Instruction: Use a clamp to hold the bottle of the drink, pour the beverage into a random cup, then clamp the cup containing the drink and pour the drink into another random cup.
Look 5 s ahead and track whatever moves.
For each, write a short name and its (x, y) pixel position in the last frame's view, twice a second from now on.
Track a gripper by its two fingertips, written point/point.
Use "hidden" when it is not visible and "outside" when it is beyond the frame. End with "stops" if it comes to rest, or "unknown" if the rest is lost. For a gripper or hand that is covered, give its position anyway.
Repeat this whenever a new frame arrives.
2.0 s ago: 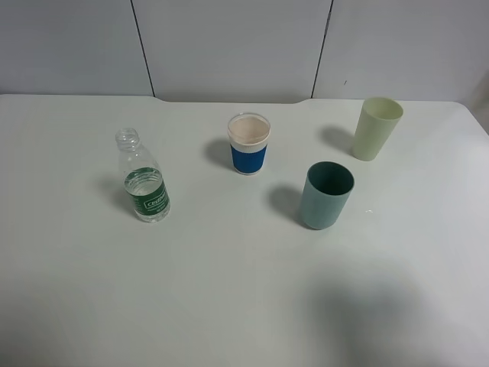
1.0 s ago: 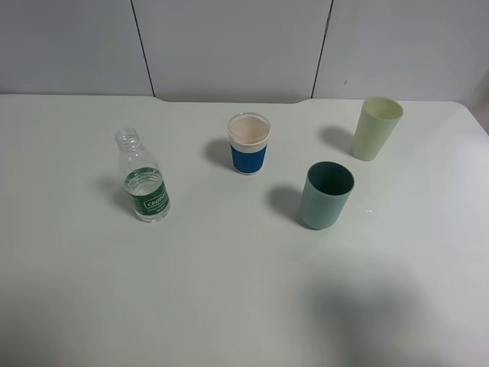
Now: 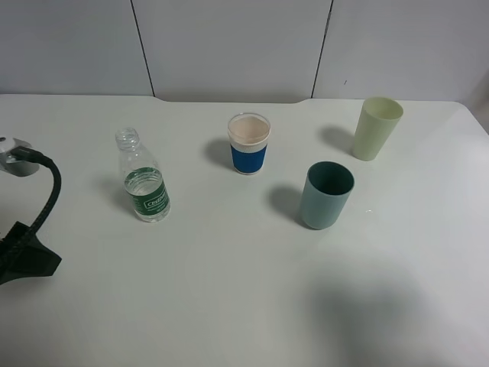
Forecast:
clear bottle with green label: (144, 180) (144, 180) (144, 180) (144, 180) (144, 180) (148, 180) (151, 180) (150, 177) (134, 161) (122, 140) (126, 101)
left gripper: (61, 259)/(58, 256) (100, 248)/(97, 245) (131, 232)/(115, 224) (158, 210)/(100, 187) (167, 221)/(111, 196) (173, 208)/(121, 186) (178, 194)/(131, 175) (179, 179)/(136, 164) (163, 159)/(119, 149) (151, 137)/(106, 128) (156, 106)/(111, 88)

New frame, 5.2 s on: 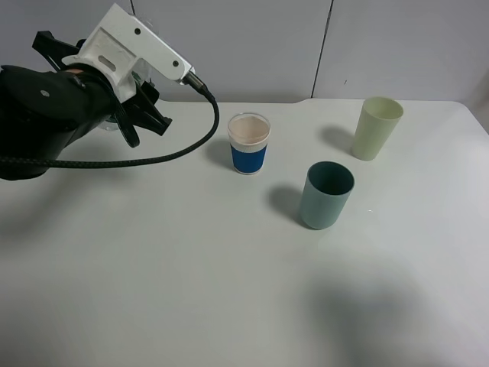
clear bottle with green label: (128, 86) hidden hidden hidden (232, 103) (260, 102) (265, 103) (266, 103) (280, 99) (281, 93) (283, 83)
left gripper: (157, 93)/(113, 73) (193, 93)/(151, 63) (221, 110)/(187, 65) (236, 127)/(214, 72) (248, 127)/(239, 74) (268, 125)/(269, 73) (272, 125)/(275, 74) (273, 125)/(277, 74) (286, 125)/(292, 73) (284, 120)/(294, 68) (288, 111)/(300, 59)

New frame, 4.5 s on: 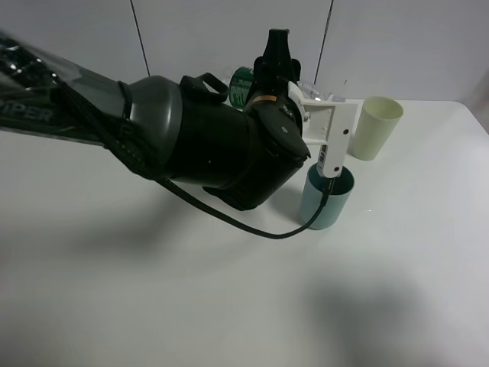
clear bottle with green label: (281, 93) (283, 83) (283, 74) (279, 68) (275, 62) (272, 58) (268, 54) (266, 51) (265, 50) (266, 48) (269, 45)
left gripper: (284, 120)/(294, 68) (288, 112)/(300, 59) (289, 104)/(304, 51) (284, 97)/(299, 45) (279, 91)/(295, 39) (274, 88)/(293, 37) (269, 84)/(292, 35) (266, 82)/(291, 34) (266, 82)/(291, 34) (266, 80)/(294, 33) (268, 77)/(299, 31)

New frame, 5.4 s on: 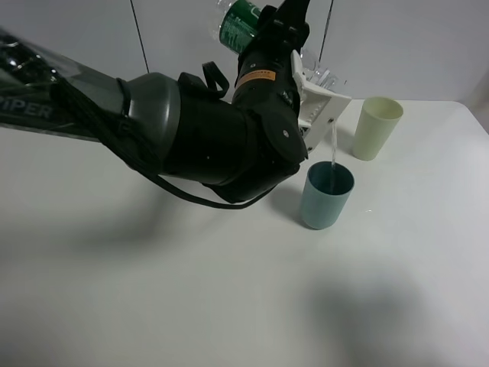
clear bottle with green label: (270, 42) (273, 39) (277, 35) (292, 22) (304, 15) (283, 29) hidden (151, 121) (155, 132) (163, 152) (173, 176)
left gripper: (270, 75)/(303, 30) (272, 72)/(308, 30) (275, 68)/(315, 27) (292, 56)/(334, 18) (301, 48)/(342, 11) (282, 63)/(293, 9) (246, 89)/(203, 40) (201, 126)/(149, 102) (190, 144)/(137, 126) (195, 160)/(146, 143) (202, 184)/(157, 167)

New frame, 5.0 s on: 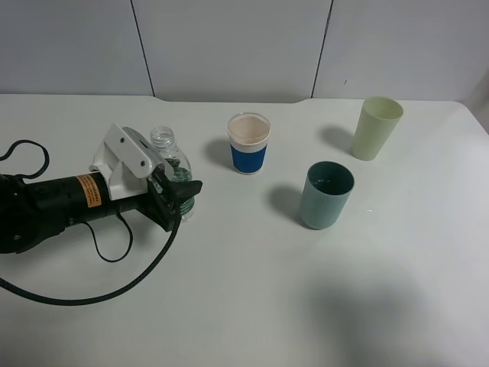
clear bottle with green label: (173, 176) (176, 185) stops
left gripper: (202, 184)/(157, 167) (204, 192)/(160, 174) (208, 193)/(158, 169) (209, 198)/(153, 158) (165, 181)/(116, 143) (84, 122)/(15, 107) outside outside outside outside outside

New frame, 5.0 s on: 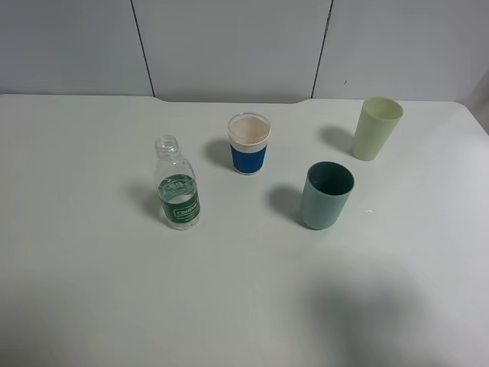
right gripper: outside outside outside outside outside (452, 155)/(452, 147) (377, 166)/(375, 159) (361, 175)/(360, 167) (343, 206)/(341, 199) (339, 215)/(337, 209) (333, 224)/(331, 217)

